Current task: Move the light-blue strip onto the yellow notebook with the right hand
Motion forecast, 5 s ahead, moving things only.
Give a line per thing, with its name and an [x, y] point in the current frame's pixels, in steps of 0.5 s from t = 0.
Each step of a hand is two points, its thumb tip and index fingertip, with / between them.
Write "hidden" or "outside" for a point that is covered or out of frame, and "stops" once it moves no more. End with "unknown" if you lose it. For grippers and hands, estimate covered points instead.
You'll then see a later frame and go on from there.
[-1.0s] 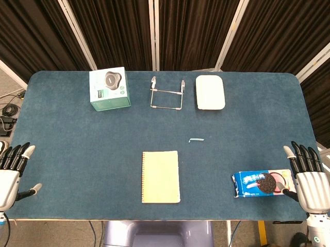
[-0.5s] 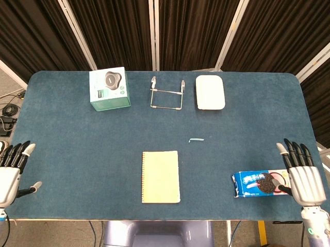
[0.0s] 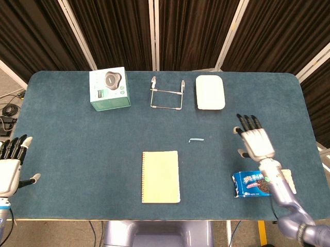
light-blue strip: [196, 139] [196, 139] [196, 139] [196, 140] [192, 144] [183, 154] hidden hidden [167, 174] stops
left robot hand: [40, 174]/[31, 137] [37, 172]/[29, 135] [37, 171]/[28, 135] [37, 171]/[28, 135] [38, 172]/[30, 136] [41, 174]/[33, 137] [42, 175]/[34, 138] [42, 176]/[34, 138] [50, 174]/[47, 139] [78, 161]/[94, 142] [138, 178]/[151, 171]
right robot hand: [239, 150]/[235, 130] [211, 144]/[206, 132] [203, 144]/[197, 134] [200, 142]/[196, 136] [196, 144]/[190, 138] [182, 156]/[175, 151] [167, 173]/[160, 170] [166, 171]/[157, 165] [184, 165]/[174, 145] [253, 165]/[245, 131] [272, 170]/[278, 133]

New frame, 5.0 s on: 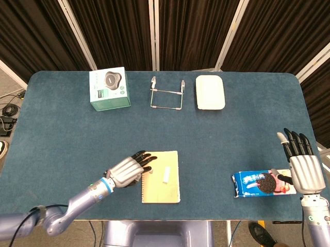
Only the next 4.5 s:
left robot hand: [138, 178]/[151, 171] [150, 184]/[164, 175] [152, 189]/[166, 180] [153, 190]/[167, 182] [152, 190]/[167, 182] [151, 190]/[165, 183] [151, 190]/[166, 182] [152, 191]/[167, 183] [150, 186]/[165, 177] [147, 179]/[162, 167]
right robot hand: [272, 170]/[278, 133] [276, 168]/[284, 131] [277, 168]/[285, 131] stops

